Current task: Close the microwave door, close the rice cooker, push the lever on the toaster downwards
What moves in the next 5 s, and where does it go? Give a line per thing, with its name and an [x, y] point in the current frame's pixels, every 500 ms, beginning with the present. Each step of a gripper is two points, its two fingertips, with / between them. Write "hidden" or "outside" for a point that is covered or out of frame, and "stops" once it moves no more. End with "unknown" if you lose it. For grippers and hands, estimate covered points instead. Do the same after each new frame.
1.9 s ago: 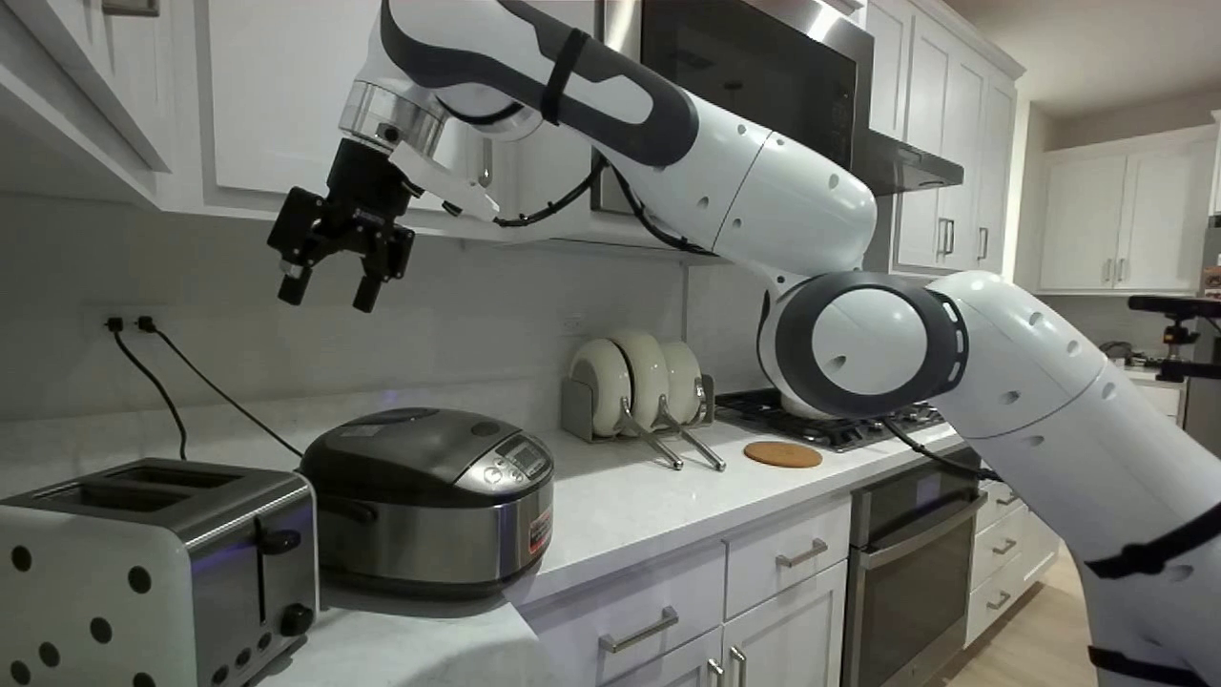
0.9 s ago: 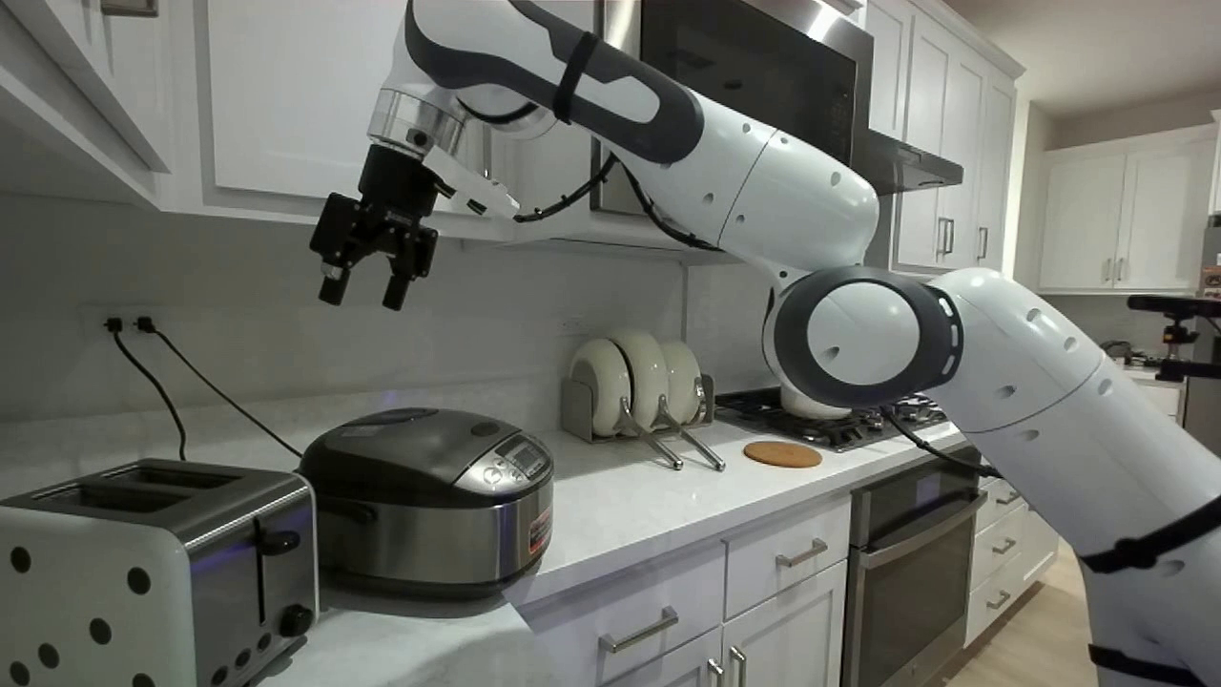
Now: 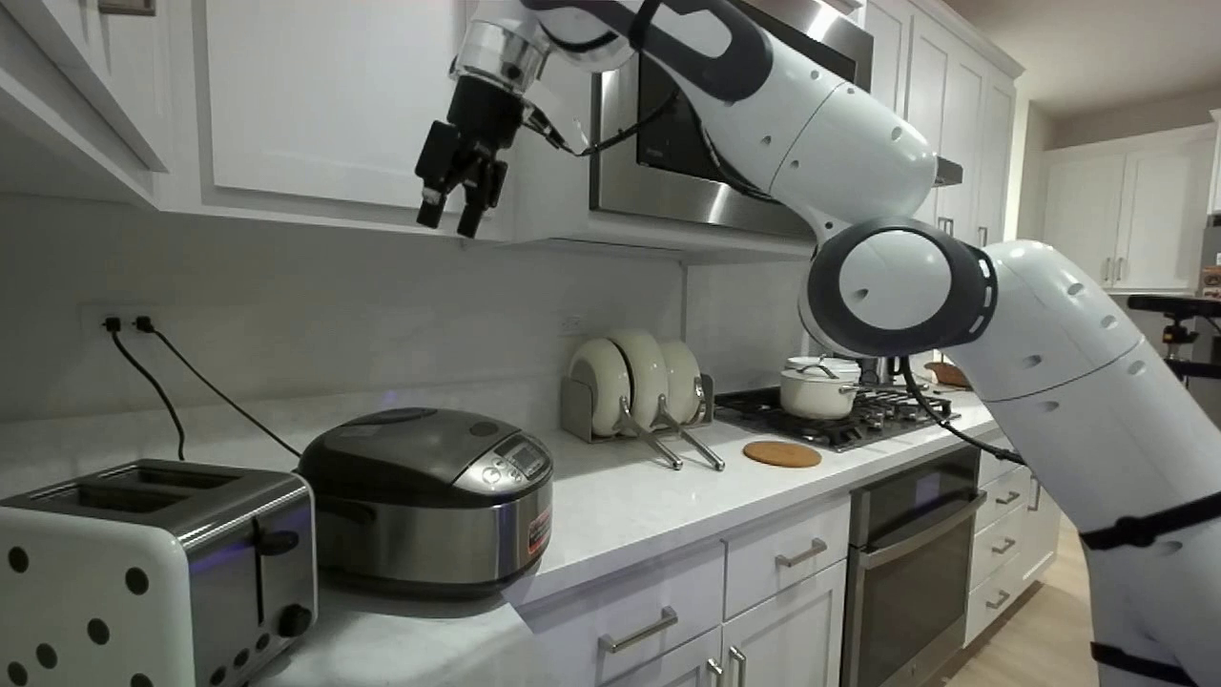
gripper: [463, 234]/[428, 224] [519, 174]/[506, 162] [556, 129]/[560, 110] [557, 132]/[562, 118] [544, 158]/[544, 158] [525, 180]/[525, 180] [518, 184]/[521, 169] [519, 185]/[523, 167] [479, 256]/[483, 232] [407, 334]/[408, 325] [336, 334]/[335, 334]

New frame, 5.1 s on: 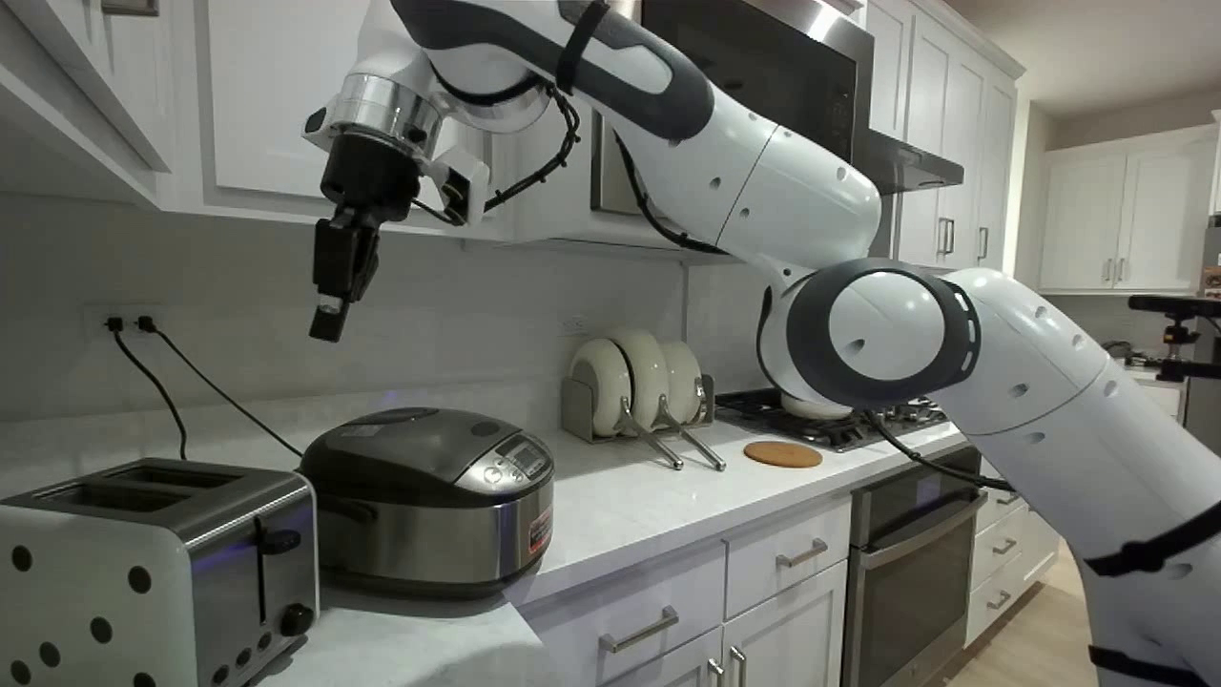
gripper: [320, 339]/[320, 339] [320, 390]/[320, 390] [307, 431]/[307, 431] [304, 455]/[304, 455] [299, 490]/[299, 490] [287, 527]/[287, 528] [263, 540]/[263, 540] [264, 540]/[263, 540] [264, 543]/[264, 543] [265, 553]/[264, 554] [267, 555]/[266, 555]

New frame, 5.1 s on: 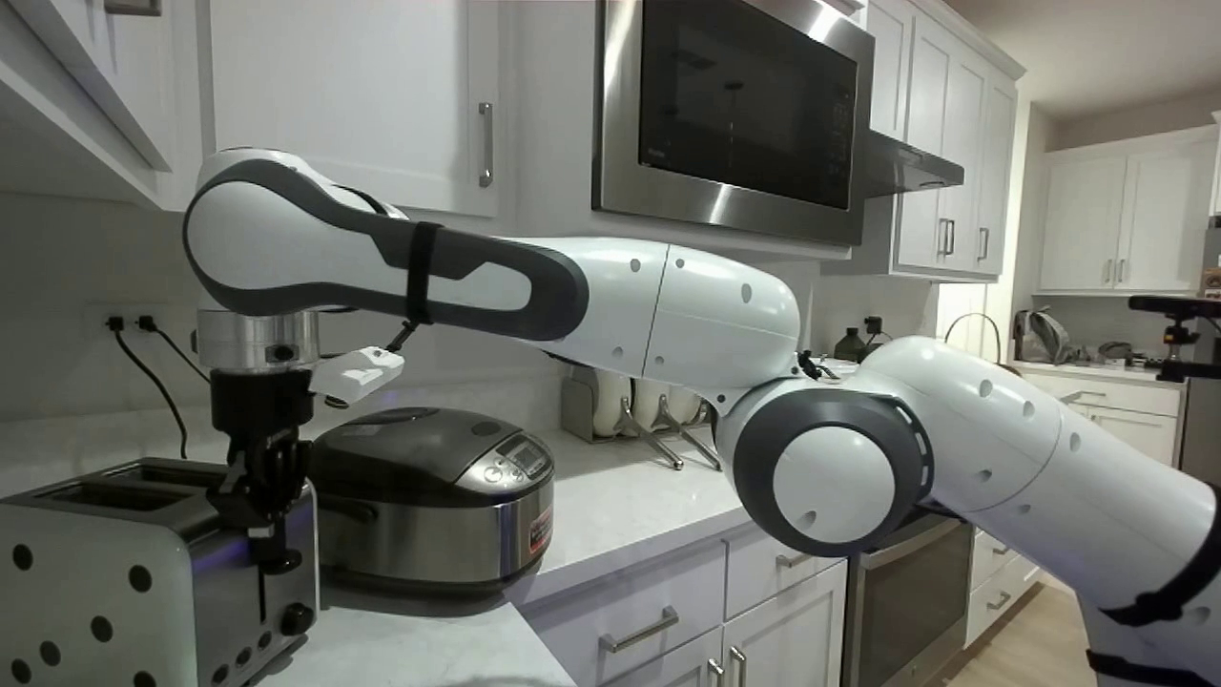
black toaster lever: [280, 561] [279, 586] [279, 602] [279, 605] [279, 605] stops
gripper: [268, 556]/[268, 556] [278, 572]/[277, 573] [286, 595]/[286, 596] [284, 595]/[284, 596] [282, 595]/[282, 596] [281, 596]/[281, 597] [282, 600]/[281, 601] stops

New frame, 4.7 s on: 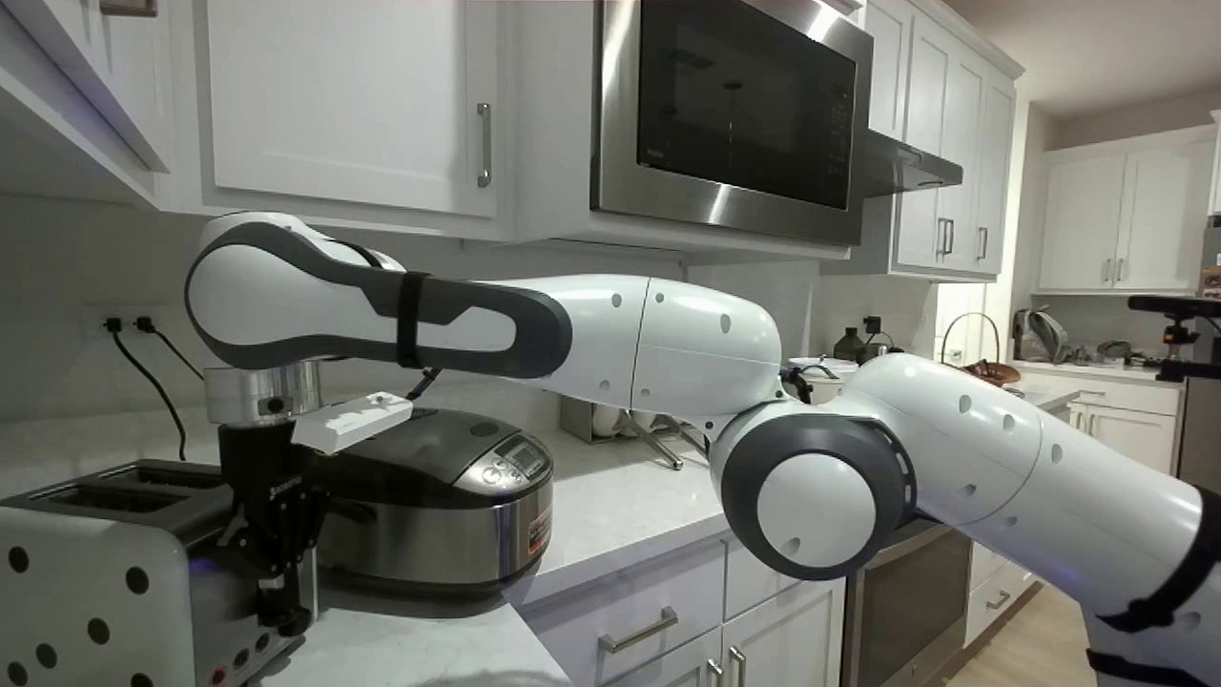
black toaster lever: [279, 614] [279, 614] [279, 614] [279, 614] [279, 614] hidden hidden hidden hidden [300, 519] [300, 519]
gripper: [283, 607]/[282, 608] [284, 607]/[284, 608] [286, 607]/[286, 608] [286, 608]/[286, 608] [287, 608]/[286, 608] [295, 610]/[278, 625] [309, 603]/[262, 649] [315, 564]/[271, 611] [296, 455]/[265, 487] [332, 385]/[317, 405] [342, 368]/[335, 376]

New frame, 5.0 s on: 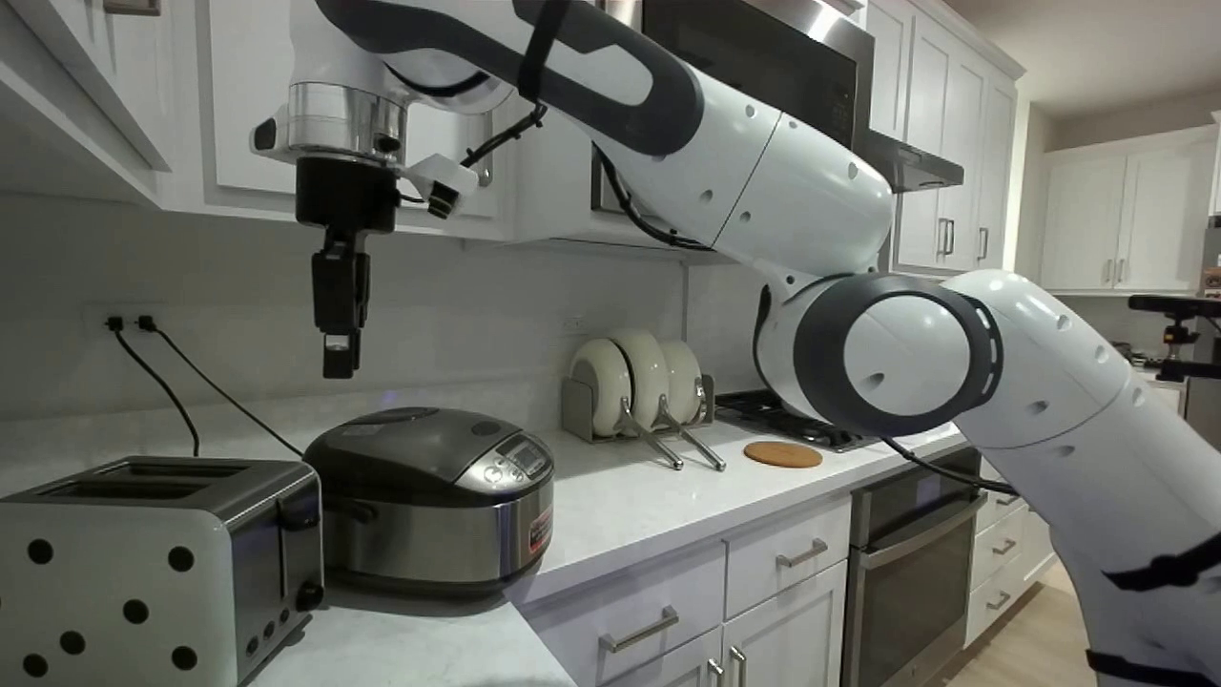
black toaster lever: [300, 519] [300, 519] [300, 519] [300, 519] [300, 519] [300, 519] [300, 520] [300, 527] [300, 539] [300, 543] [300, 549]
gripper: [342, 368]/[335, 376] [288, 384]/[288, 384] [301, 403]/[301, 404] [310, 420]/[309, 420] [319, 444]/[318, 444] [305, 478]/[305, 478] [313, 499]/[313, 499] [299, 524]/[298, 524] [286, 536]/[286, 536] stops

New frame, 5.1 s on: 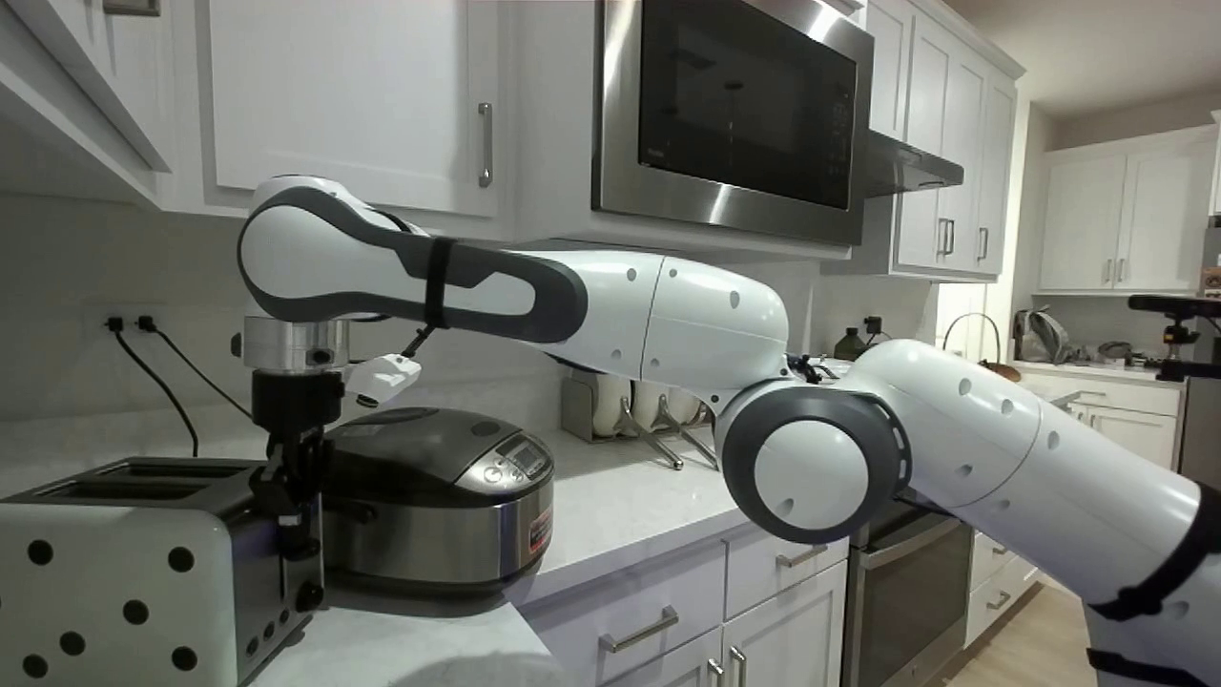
black toaster lever: [300, 550] [300, 575] [300, 582] [300, 586] [300, 591] [300, 592] [298, 592] hidden [303, 578] stops
gripper: [294, 543]/[294, 544] [308, 564]/[307, 564] [309, 570]/[308, 570] [309, 573]/[309, 574] [309, 581]/[309, 581] [310, 580]/[308, 582] [321, 585]/[297, 613] [303, 558]/[268, 604] [264, 459]/[230, 500] [258, 362]/[226, 394] [344, 302]/[327, 319]

